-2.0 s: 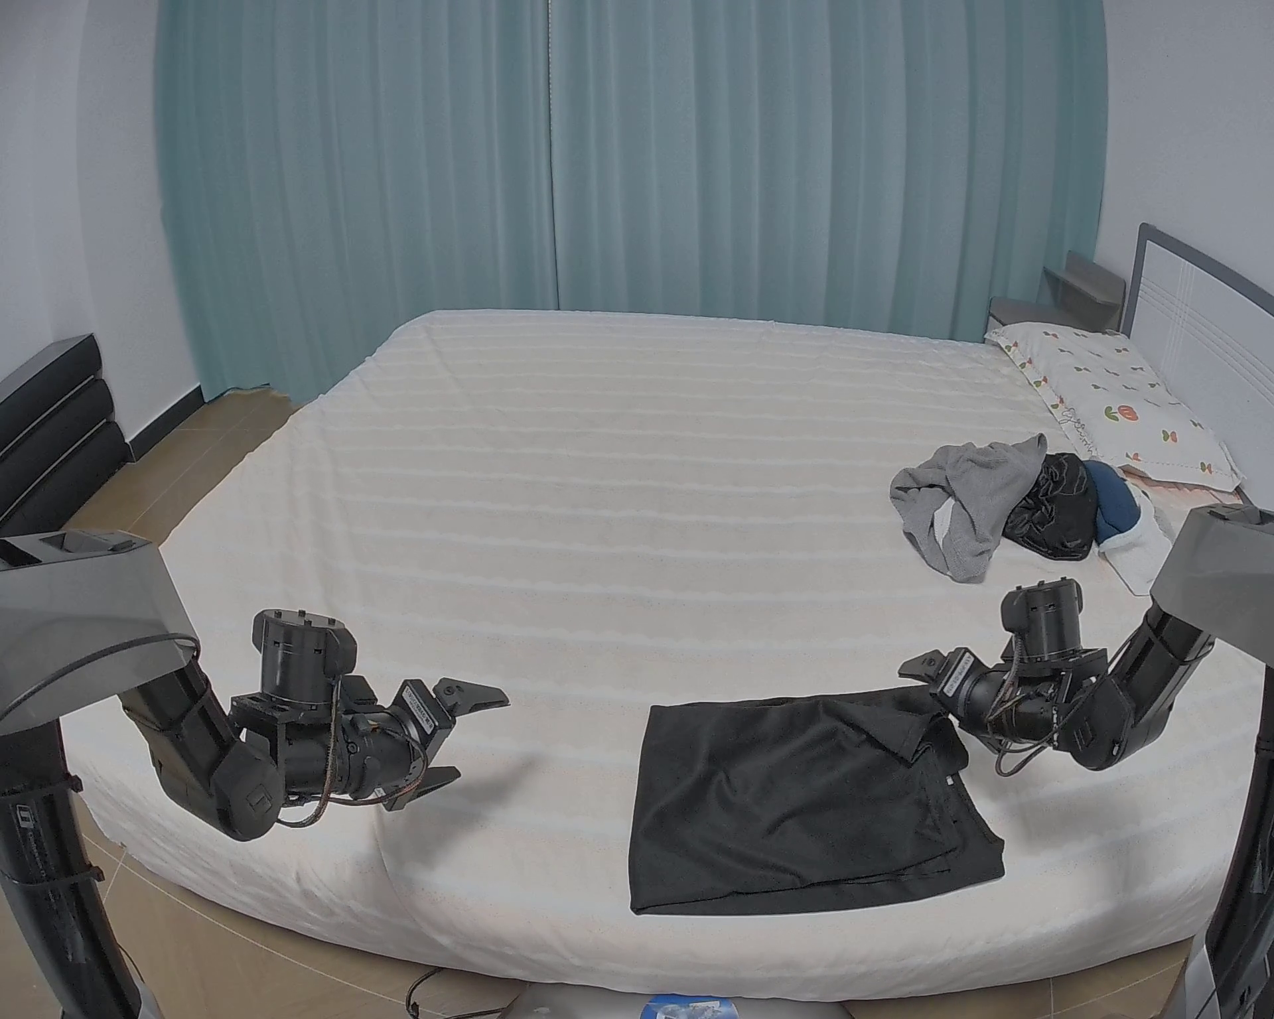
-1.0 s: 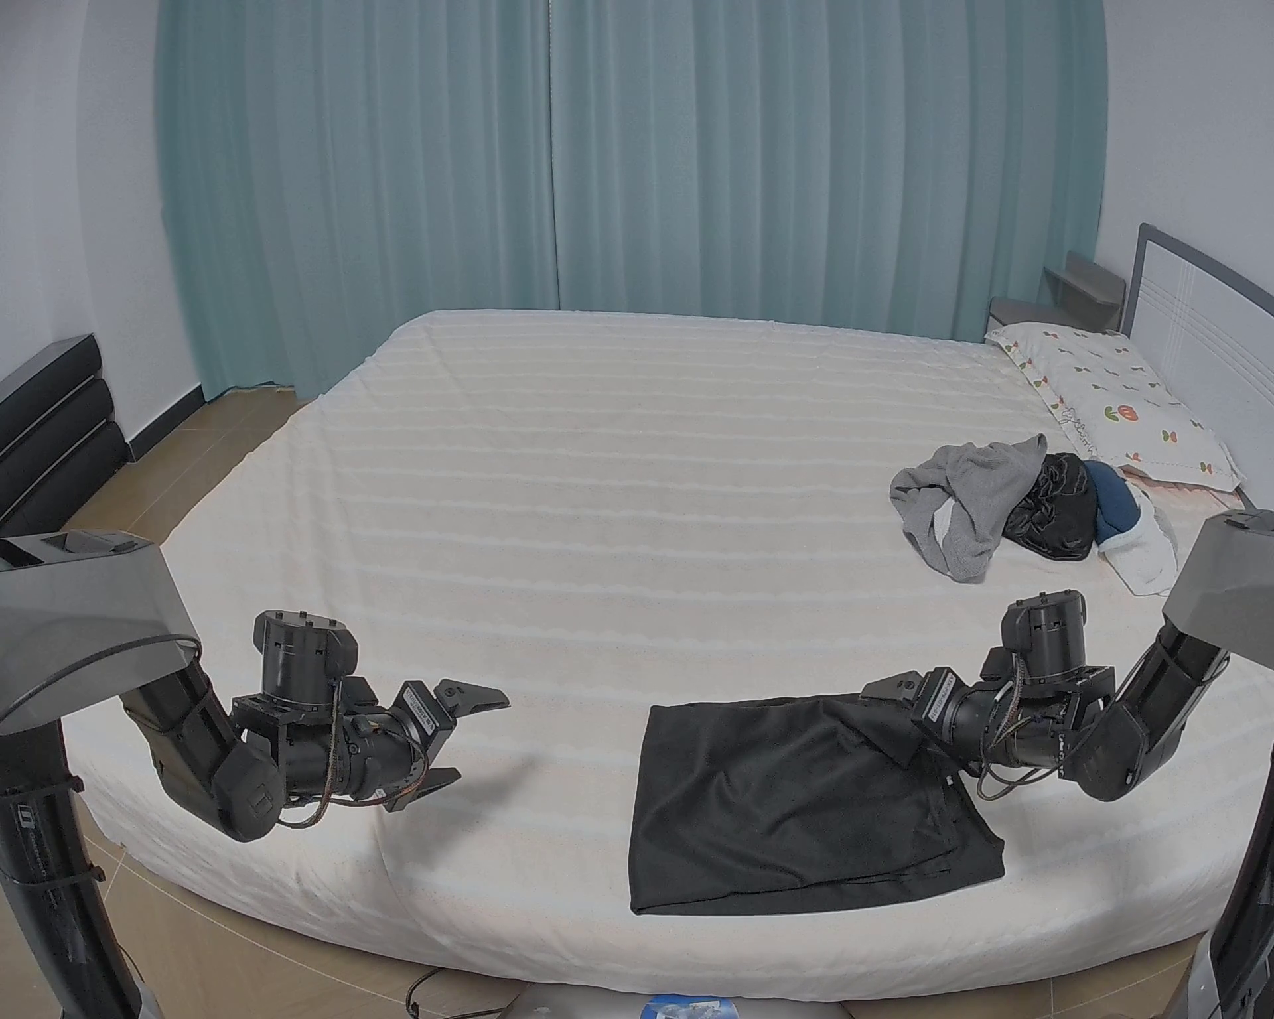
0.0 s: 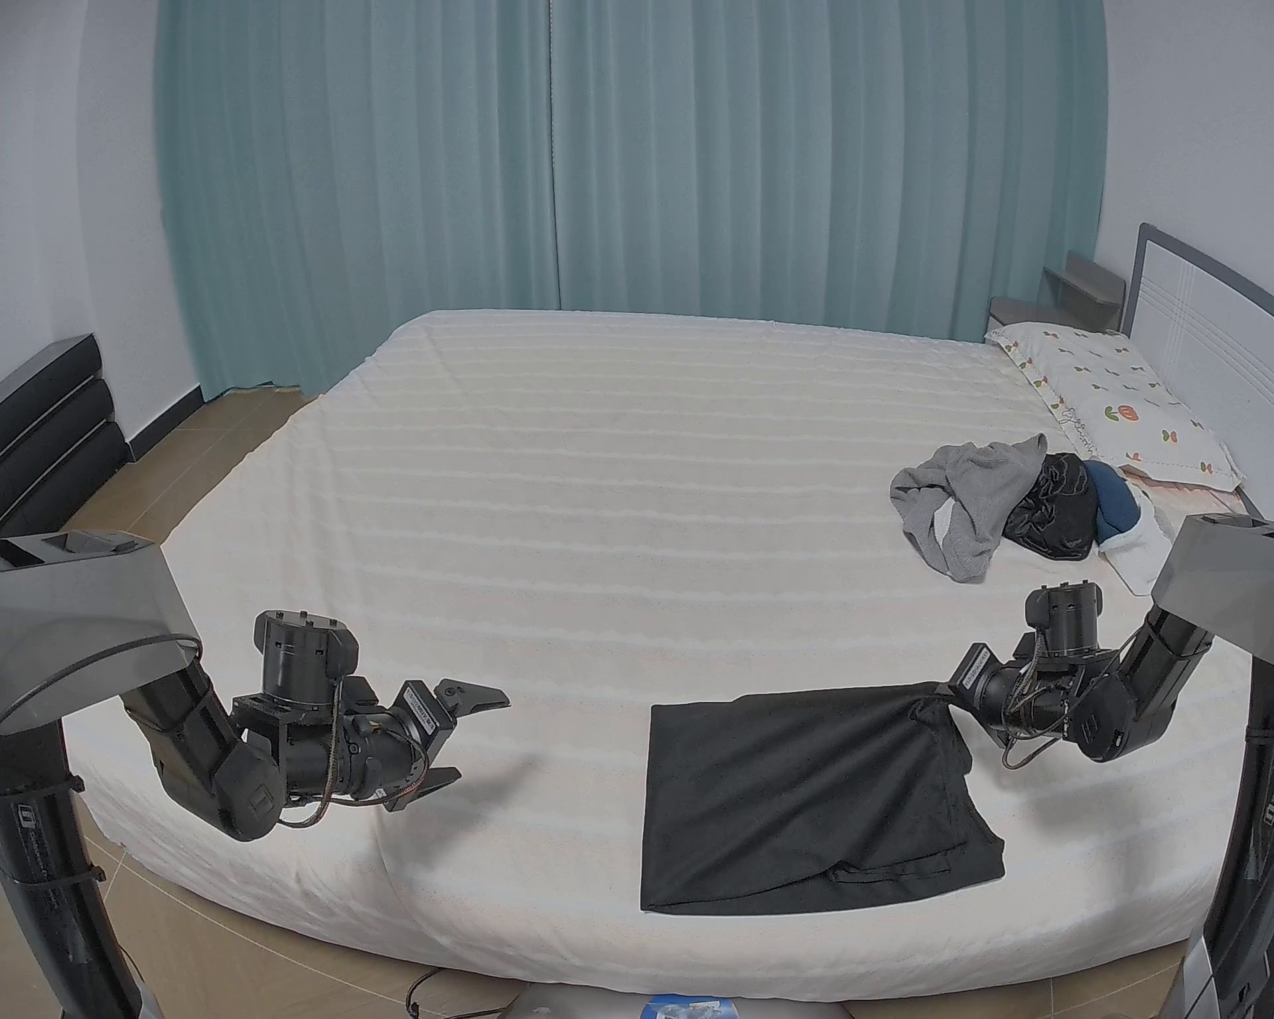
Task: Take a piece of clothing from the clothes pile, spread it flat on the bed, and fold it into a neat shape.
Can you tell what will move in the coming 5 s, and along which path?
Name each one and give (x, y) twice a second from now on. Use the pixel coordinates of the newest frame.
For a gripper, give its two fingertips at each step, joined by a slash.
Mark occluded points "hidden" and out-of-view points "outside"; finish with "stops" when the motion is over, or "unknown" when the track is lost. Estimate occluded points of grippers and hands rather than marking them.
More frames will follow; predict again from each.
robot's right gripper: (942, 682)/(944, 685) (932, 676)/(978, 732) (926, 756)/(969, 802) (919, 784)/(958, 816) (968, 824)/(970, 826) (990, 830)/(993, 831) (994, 845)/(996, 846) (981, 767)/(1026, 794) (940, 664)/(975, 711) (949, 676)/(951, 679) (959, 675)/(961, 678)

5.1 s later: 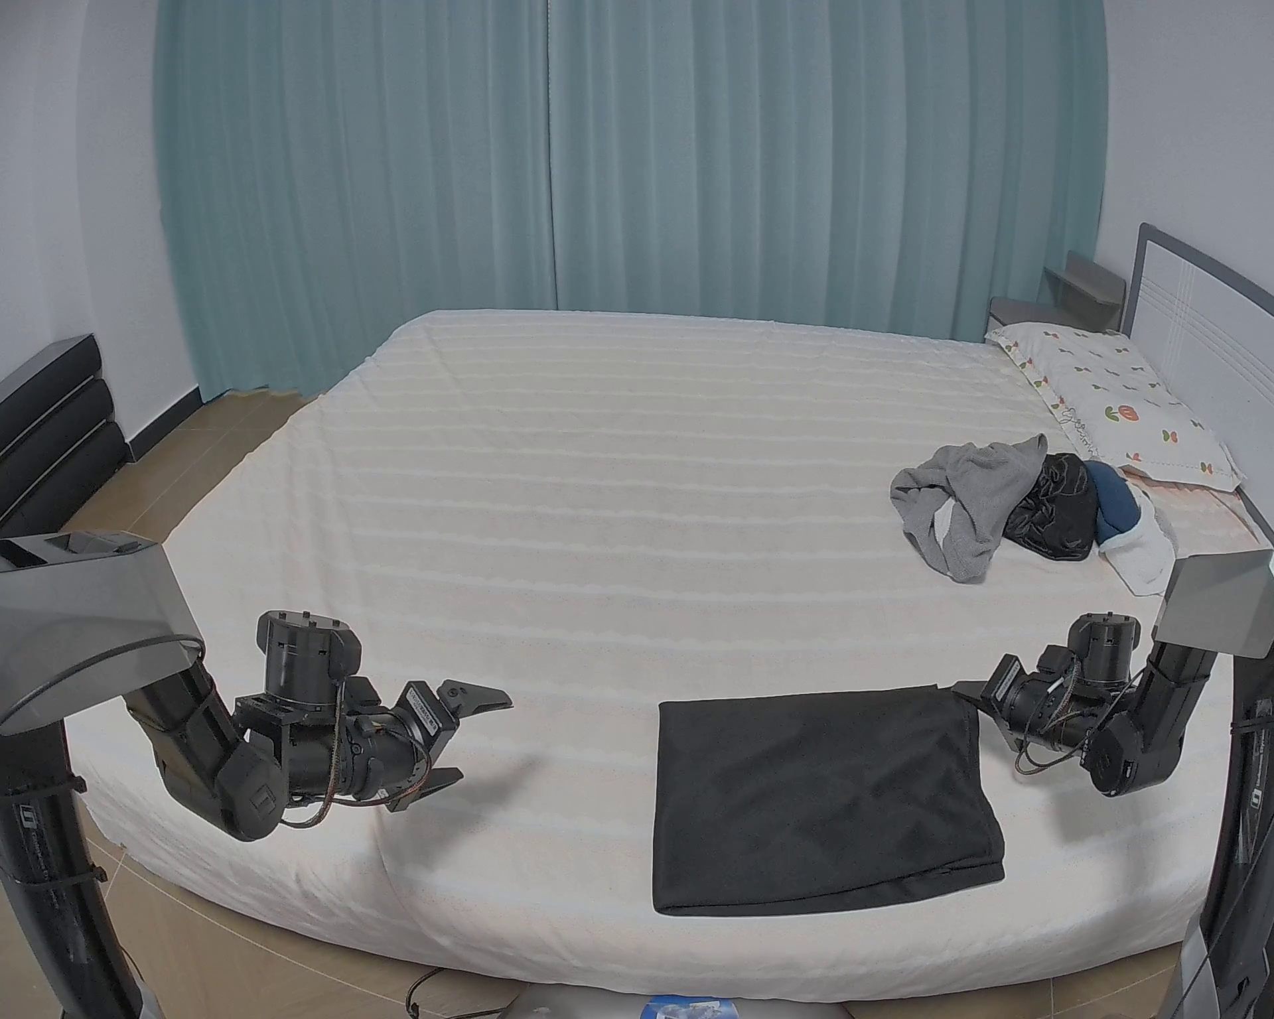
black trousers: (822, 802) (821, 794) (819, 782) (814, 756) (815, 756) (817, 756) (818, 756) (817, 756) (785, 759) (720, 767) (689, 774)
robot's left gripper: (460, 772)/(507, 702) (461, 773)/(508, 703) (461, 772)/(509, 703) (461, 773)/(508, 704) (460, 772)/(508, 703) (460, 772)/(508, 702) (460, 772)/(508, 703) (461, 769)/(508, 700) (472, 764)/(521, 695) (467, 756)/(517, 687) (490, 733)/(546, 673)
robot's right gripper: (959, 680)/(961, 682) (963, 691)/(994, 744) (966, 775)/(1004, 812) (956, 747)/(994, 783) (968, 777)/(978, 784) (986, 790)/(988, 791) (993, 794)/(996, 796) (981, 759)/(1020, 795) (992, 705)/(1019, 758) (989, 686)/(1008, 748) (979, 696)/(997, 756)

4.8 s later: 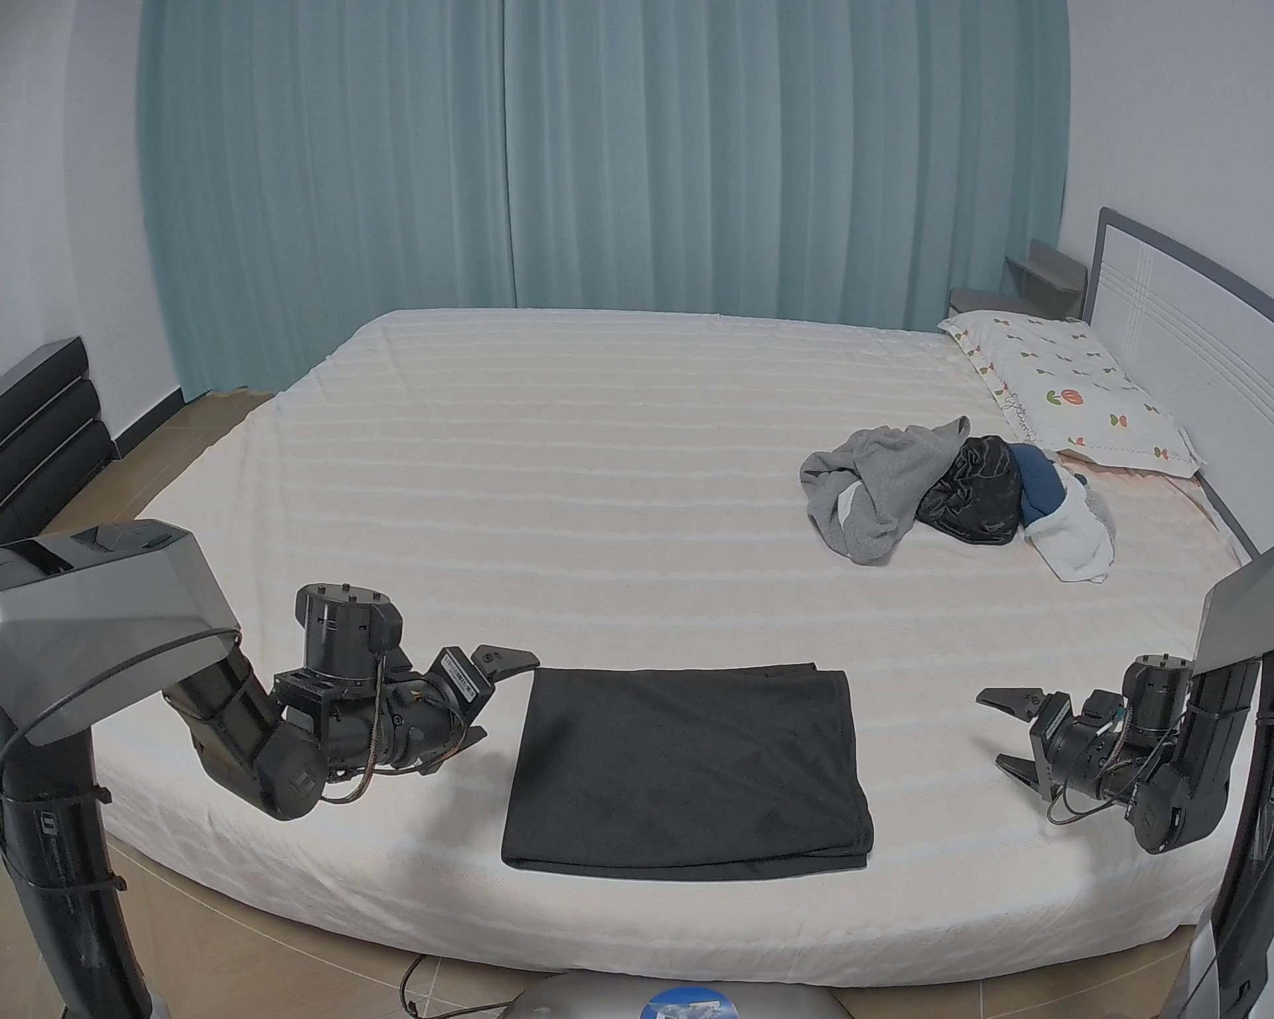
robot's left gripper: (484, 731)/(535, 664) (496, 742)/(557, 689) (512, 749)/(576, 700) (543, 729)/(547, 726) (540, 731)/(543, 728) (535, 729)/(539, 726) (530, 727)/(534, 723) (527, 728)/(531, 725) (519, 724)/(522, 720) stops

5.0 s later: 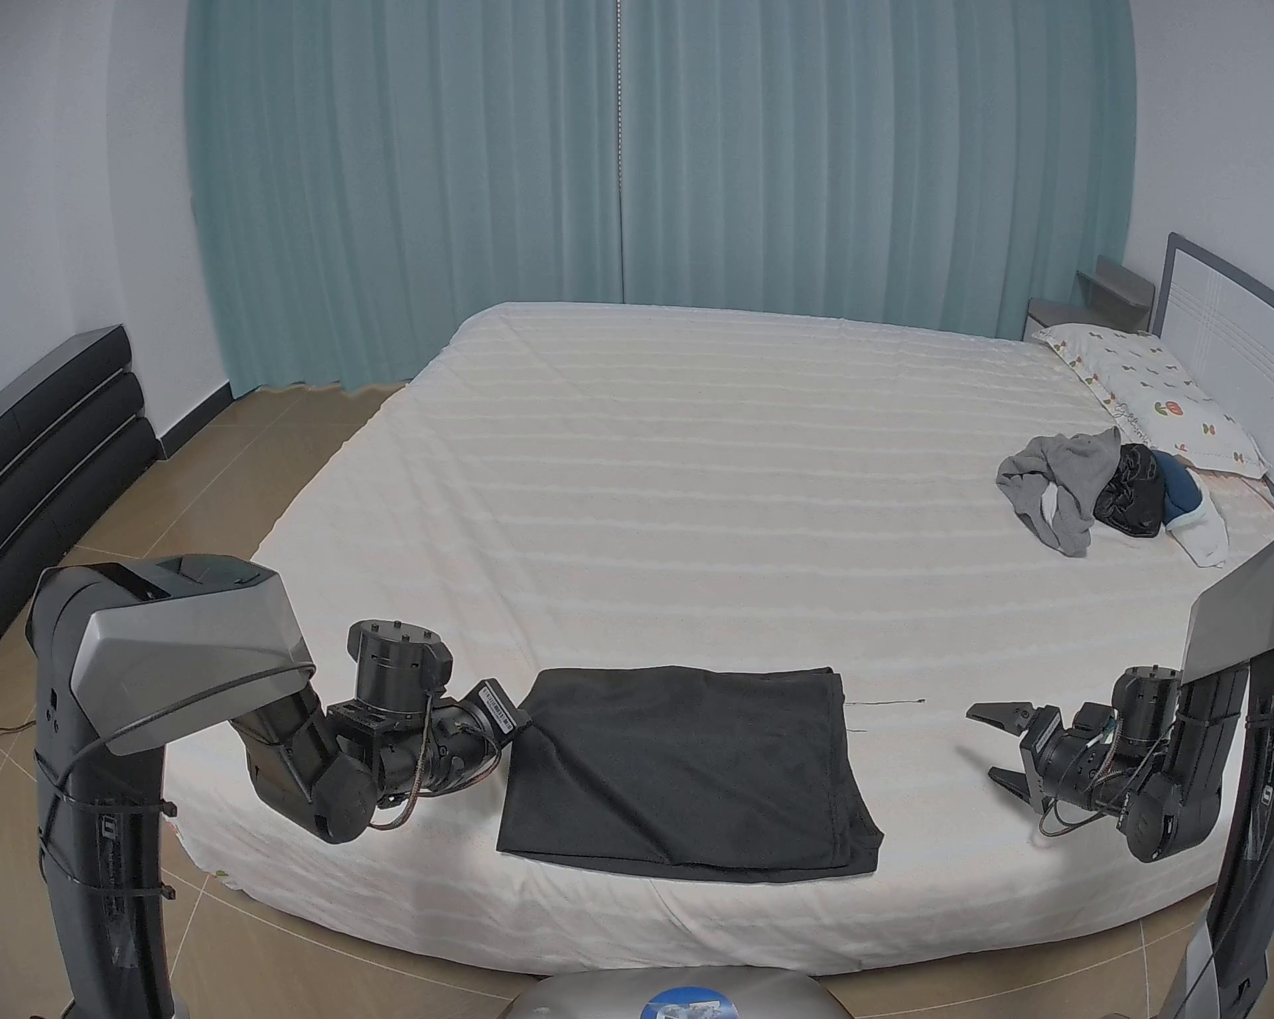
robot's left gripper: (519, 720)/(523, 716) (487, 748)/(545, 695) (437, 735)/(488, 670) (330, 674)/(393, 613) (206, 657)/(277, 609) (84, 684)/(164, 659) outside/(63, 775) outside/(24, 803) (30, 834)/(111, 865) (51, 840)/(138, 887) (67, 852)/(157, 904)
robot's right gripper: (976, 704)/(995, 764) (973, 706)/(992, 766) (971, 710)/(1000, 764) (1031, 656)/(1067, 700) (1099, 689)/(1138, 713) (1138, 848)/(1182, 817) (1154, 906)/(1205, 845) (1176, 885)/(1242, 823) (1191, 867)/(1260, 803) (1201, 853)/(1265, 803) (1187, 866)/(1256, 820)

